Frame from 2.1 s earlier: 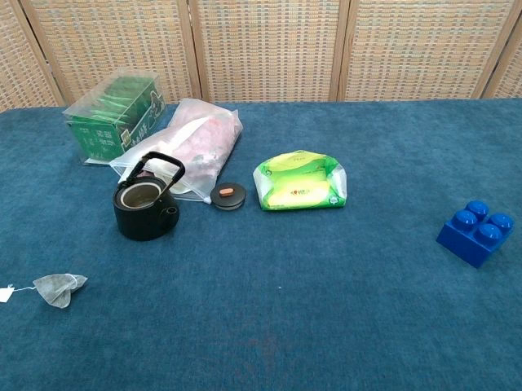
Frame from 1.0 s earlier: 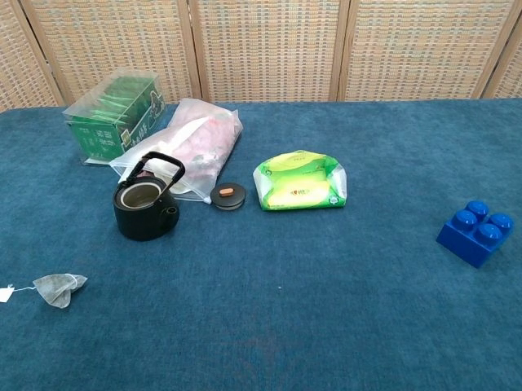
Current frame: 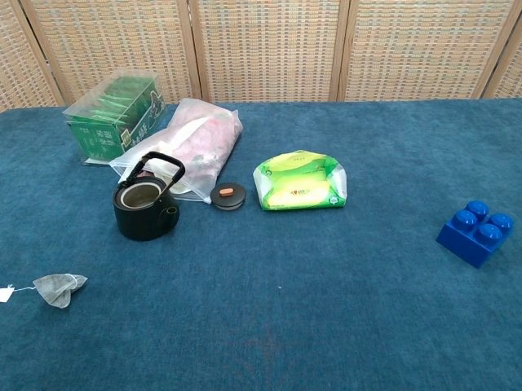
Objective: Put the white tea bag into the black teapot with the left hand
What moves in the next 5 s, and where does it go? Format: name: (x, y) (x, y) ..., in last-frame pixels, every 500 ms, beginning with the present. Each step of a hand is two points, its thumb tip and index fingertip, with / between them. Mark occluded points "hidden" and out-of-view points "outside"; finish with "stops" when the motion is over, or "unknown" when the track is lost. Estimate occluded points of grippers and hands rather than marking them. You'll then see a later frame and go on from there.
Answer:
left robot hand: outside outside outside outside (0, 302)/(5, 279) (0, 306)/(9, 285) (2, 303)/(9, 287) (5, 297)/(9, 288) (7, 287)/(10, 286) (8, 277)/(13, 277) (4, 221)/(10, 223)

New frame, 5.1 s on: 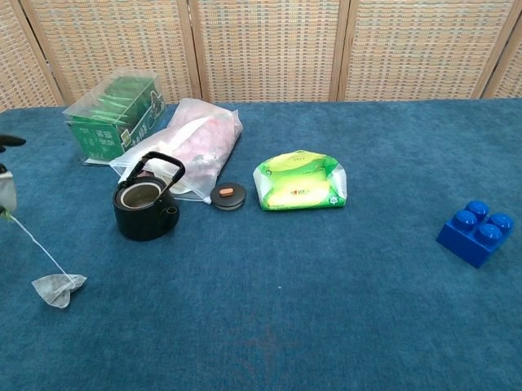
white tea bag: (58, 289) (103, 242) (129, 201) (139, 182) (140, 192) stops
left robot hand: (3, 209)/(10, 211) (42, 140)/(51, 144) (76, 92)/(85, 96) (97, 78)/(105, 82) (89, 132)/(95, 135) (60, 191)/(73, 191) (46, 219)/(81, 192) (38, 213)/(79, 178) (56, 204)/(101, 181) (82, 196)/(130, 187) (90, 207)/(134, 200)

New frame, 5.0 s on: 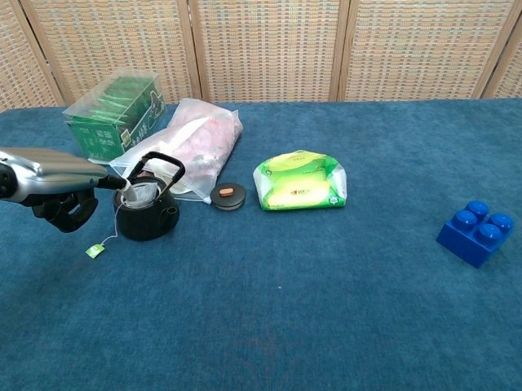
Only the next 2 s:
left robot hand: (90, 207)/(134, 200) (93, 209)/(134, 202) (98, 207)/(139, 202) (98, 201)/(141, 194) (82, 178)/(131, 160)

